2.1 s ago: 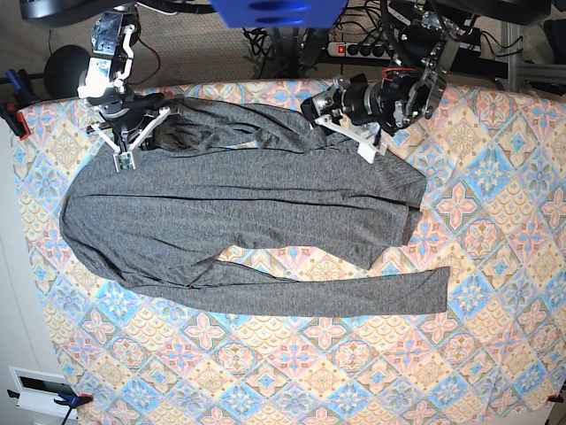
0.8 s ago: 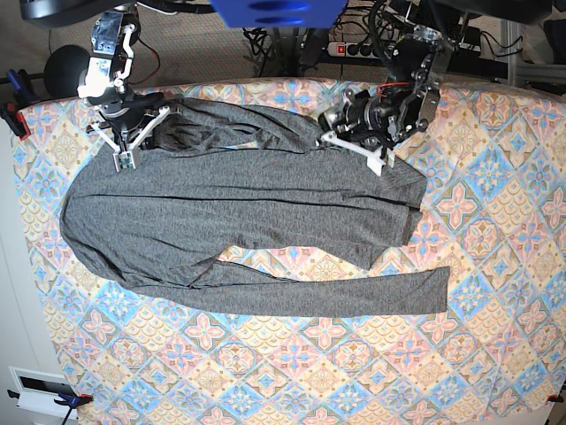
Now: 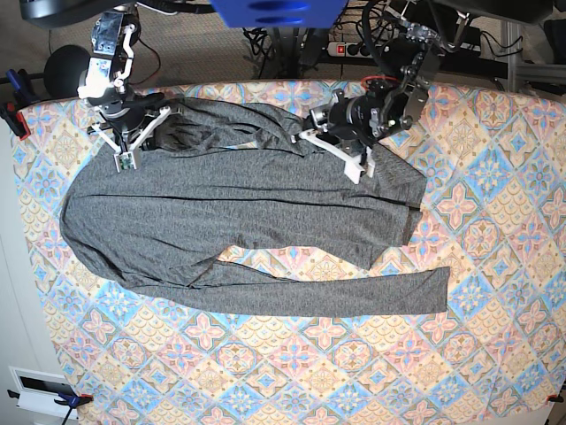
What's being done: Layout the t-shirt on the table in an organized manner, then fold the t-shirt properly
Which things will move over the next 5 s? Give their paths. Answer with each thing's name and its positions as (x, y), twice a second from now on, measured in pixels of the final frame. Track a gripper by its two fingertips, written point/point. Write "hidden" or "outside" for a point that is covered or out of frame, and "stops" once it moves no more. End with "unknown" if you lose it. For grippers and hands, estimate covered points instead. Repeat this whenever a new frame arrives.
robot's left gripper: (303, 133)/(302, 134) (259, 121)/(259, 121) (242, 131)/(241, 131) (292, 122)/(291, 122) (304, 120)/(291, 126) (332, 94)/(309, 102) (330, 105)/(305, 110) (339, 106)/(315, 111) (326, 126)/(326, 126) (335, 91)/(335, 91) (420, 134)/(412, 139)

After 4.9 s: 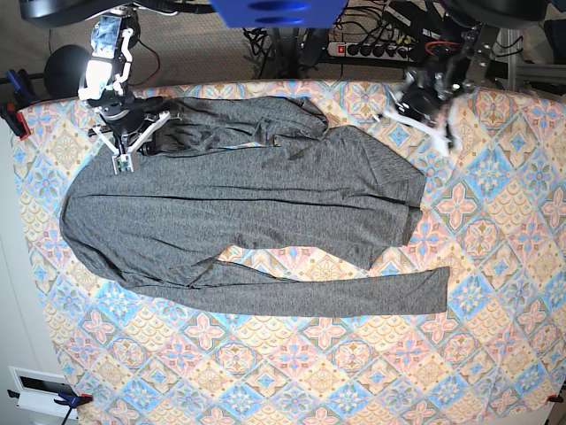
robot's left gripper: (398, 118)/(395, 119) (441, 154)/(426, 165) (426, 156)/(413, 168) (429, 179)/(415, 192) (424, 178)/(405, 196) (378, 178)/(366, 194) (396, 166)/(378, 183) (370, 165)/(341, 180) (359, 165)/(357, 166) (352, 133)/(350, 134) (369, 116)/(367, 116)
robot's right gripper: (157, 140)/(156, 140) (163, 162)/(149, 164) (153, 166)/(138, 168) (136, 147)/(135, 147) (131, 148)/(112, 155) (144, 149)/(123, 156) stops

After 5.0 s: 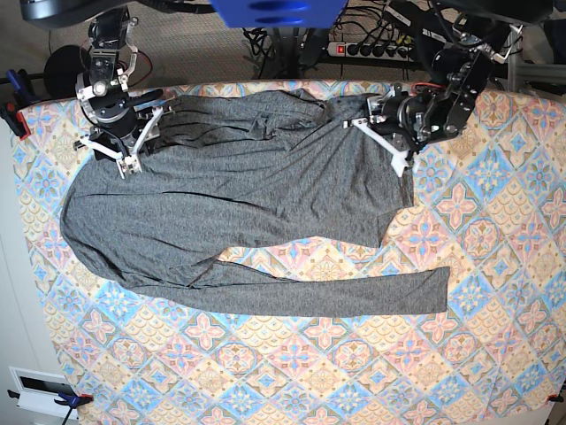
robot's left gripper: (369, 116)/(367, 116) (381, 111)/(379, 111) (390, 113)/(387, 114) (391, 109)/(386, 110) (389, 97)/(385, 98) (390, 84)/(384, 85) (404, 66)/(391, 68) (408, 99)/(407, 99) (357, 188)/(356, 189) (390, 162)/(381, 170) (395, 148)/(386, 156)
robot's right gripper: (146, 147)/(125, 154) (146, 147)/(125, 153) (145, 147)/(124, 154) (145, 158)/(123, 165) (145, 158)/(124, 164) (146, 151)/(125, 158) (146, 151)/(125, 157) (147, 145)/(127, 151) (141, 193)/(120, 198) (146, 256)/(121, 269) (135, 260)/(113, 273)

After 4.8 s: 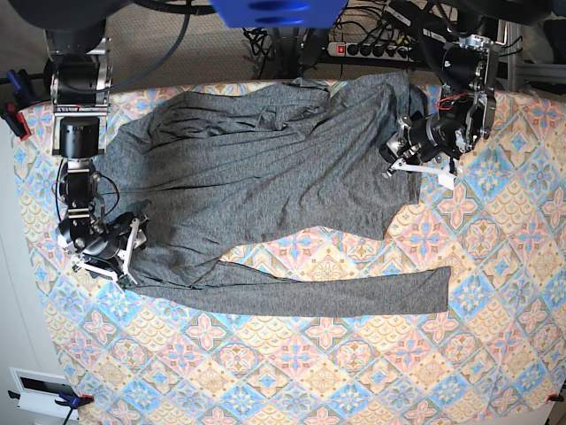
grey long-sleeved t-shirt: (253, 189) (253, 189) (253, 189) (253, 189) (253, 189) (253, 189) (253, 189) (253, 189) (256, 192) (261, 199) (262, 200)
robot's left gripper: (394, 152)/(386, 160) (394, 148)/(386, 156) (389, 152)/(389, 152) (368, 197)/(368, 197) (442, 195)/(436, 209) (414, 226)/(405, 239) (405, 216)/(396, 228) (378, 221)/(375, 224) (417, 244)/(416, 245) (451, 278)/(450, 278) (458, 282)/(443, 291)
robot's right gripper: (139, 244)/(117, 258) (122, 277)/(100, 289) (114, 284)/(106, 288) (119, 256)/(119, 256) (138, 221)/(137, 221) (139, 220)/(139, 220) (141, 220)/(141, 220) (141, 221)/(141, 221) (144, 217)/(143, 217) (143, 217)/(143, 217) (149, 217)/(149, 217)

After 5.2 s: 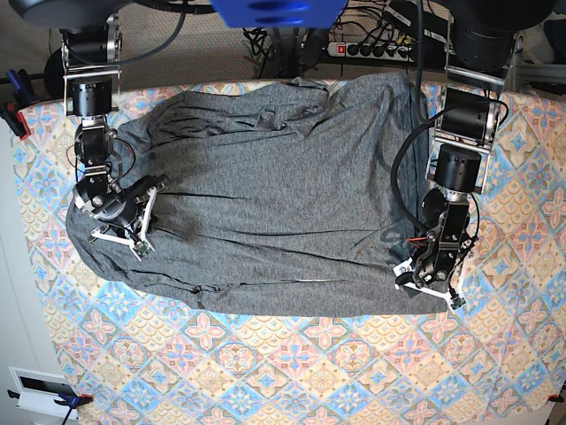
grey long-sleeved t-shirt: (263, 200) (263, 200) (263, 200) (263, 201) (265, 205) (271, 215) stops
robot's left gripper: (455, 260)/(423, 279) (401, 262)/(395, 264) (355, 167)/(355, 168) (370, 172)/(369, 172) (394, 231)/(393, 232) (415, 251)/(414, 252) (422, 248)/(410, 255) (409, 261)/(396, 269) (383, 195)/(370, 204) (407, 110)/(384, 119) (431, 112)/(404, 116)
robot's right gripper: (149, 217)/(149, 217) (118, 247)/(112, 250) (113, 206)/(113, 206) (118, 205)/(118, 205) (128, 217)/(128, 217) (144, 241)/(144, 241) (148, 239)/(136, 245) (123, 245)/(110, 250) (79, 242)/(64, 245) (109, 161)/(94, 163) (113, 162)/(98, 163)

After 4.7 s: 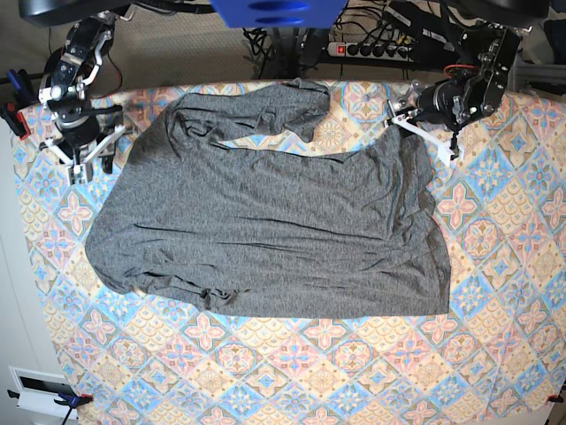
robot's left gripper: (416, 115)/(392, 123) (426, 111)/(399, 114) (432, 125)/(405, 130) (430, 124)/(404, 129) (434, 132)/(396, 141) (430, 137)/(423, 138) (465, 146)/(465, 146) (427, 138)/(402, 148) (299, 122)/(274, 131) (323, 116)/(296, 123) (310, 119)/(300, 121)
robot's right gripper: (109, 165)/(94, 166) (113, 162)/(98, 164) (113, 162)/(98, 163) (114, 162)/(99, 164) (114, 164)/(99, 165) (114, 163)/(99, 164) (114, 163)/(99, 164) (115, 160)/(100, 162) (116, 148)/(101, 149) stops

